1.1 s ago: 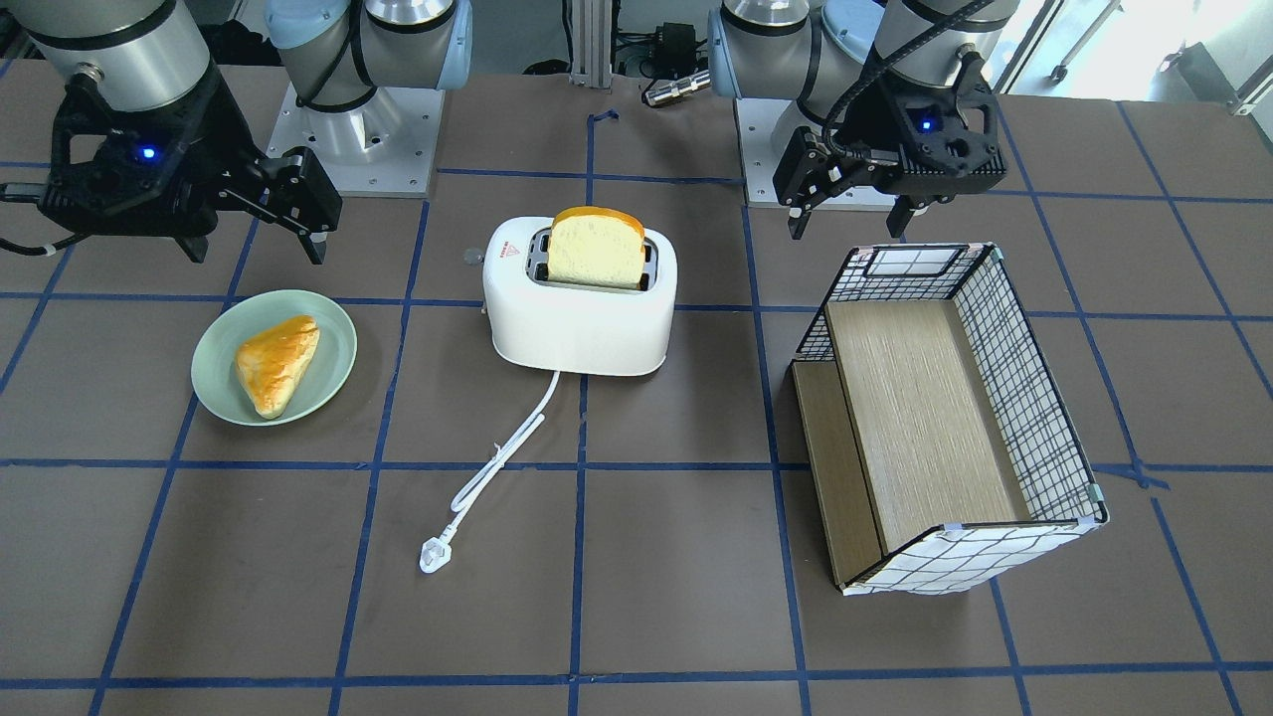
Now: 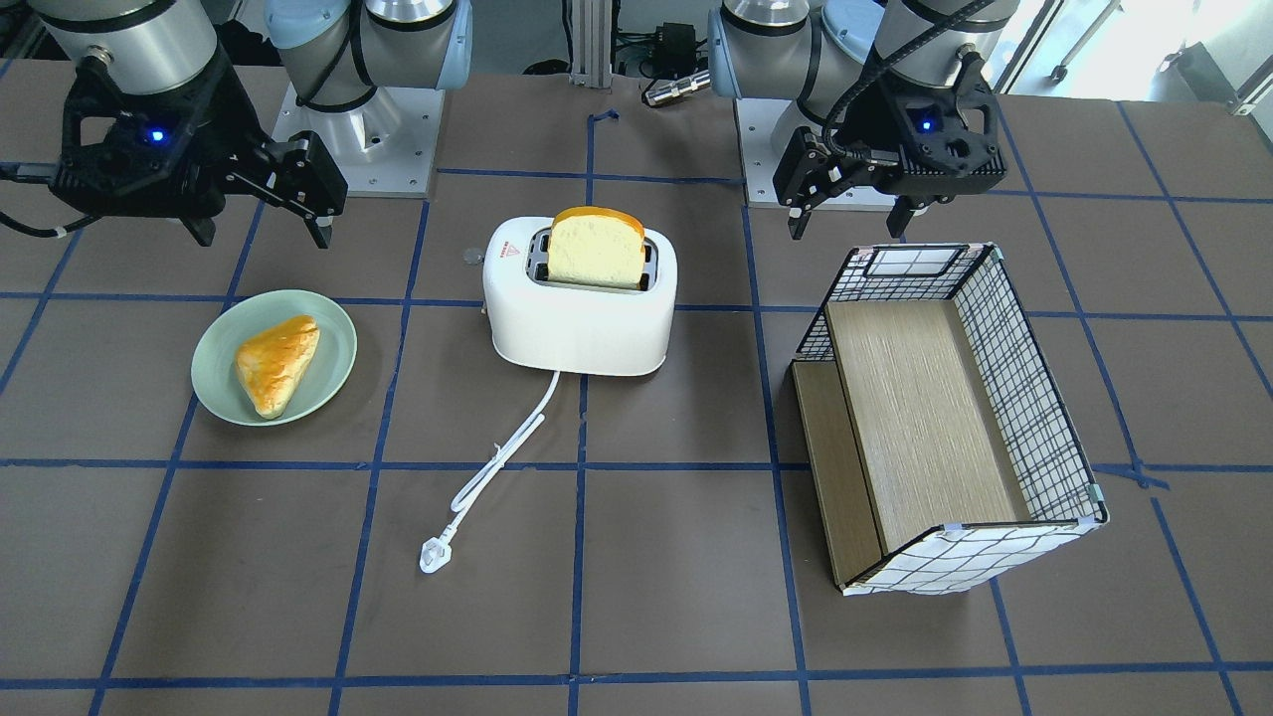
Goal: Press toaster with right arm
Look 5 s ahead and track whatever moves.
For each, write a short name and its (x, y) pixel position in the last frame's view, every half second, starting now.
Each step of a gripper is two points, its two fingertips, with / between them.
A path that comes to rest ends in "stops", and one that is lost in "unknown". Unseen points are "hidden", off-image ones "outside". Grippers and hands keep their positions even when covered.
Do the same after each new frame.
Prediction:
robot's right gripper: (322, 240)/(215, 237) (345, 190)/(265, 180) (372, 184)/(360, 182) (438, 236)/(438, 236) (475, 256)/(475, 256) (479, 259)/(479, 259) (476, 259)/(475, 259) (478, 263)/(477, 263) (479, 270)/(479, 270) (472, 278)/(472, 278) (467, 283)/(467, 283)

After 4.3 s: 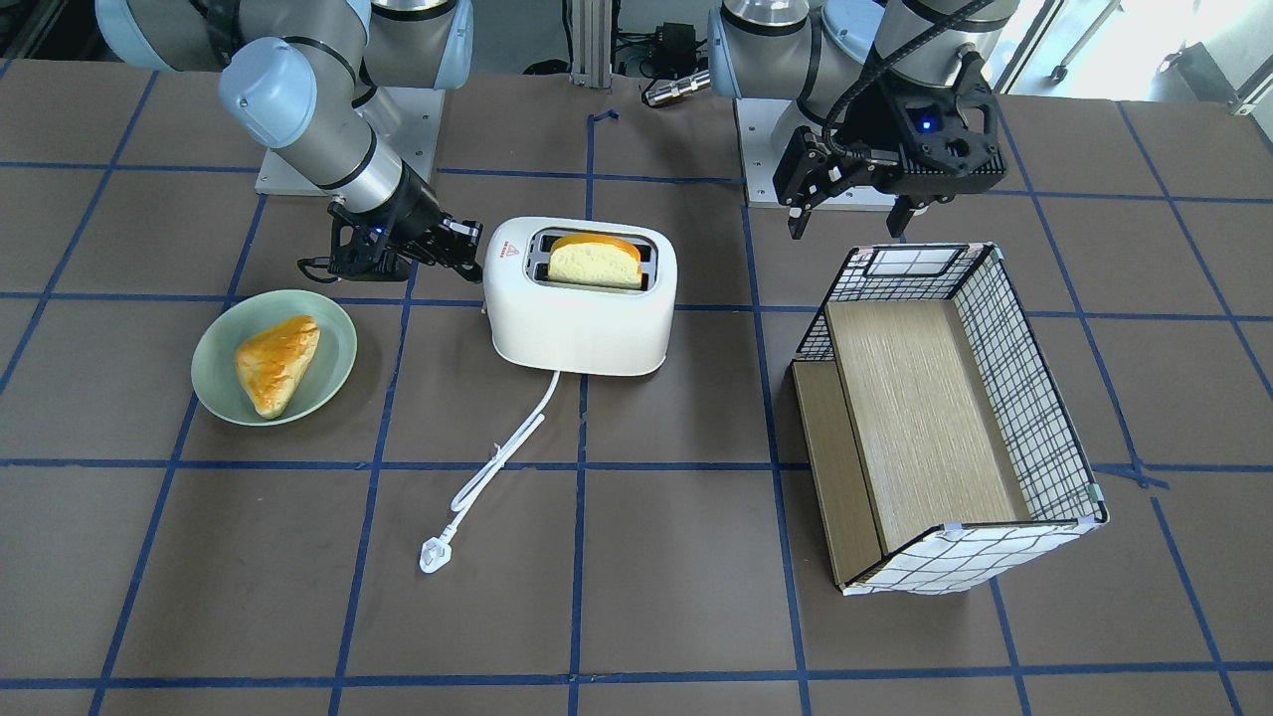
robot's right gripper: (474, 274)/(474, 274) (469, 281)/(469, 281) (459, 286)/(459, 286) (422, 291)/(421, 291) (369, 289)/(369, 289) (328, 298)/(296, 296) (311, 308)/(200, 306) (298, 321)/(178, 325) (295, 281)/(180, 277) (285, 226)/(169, 215) (283, 234)/(167, 223)

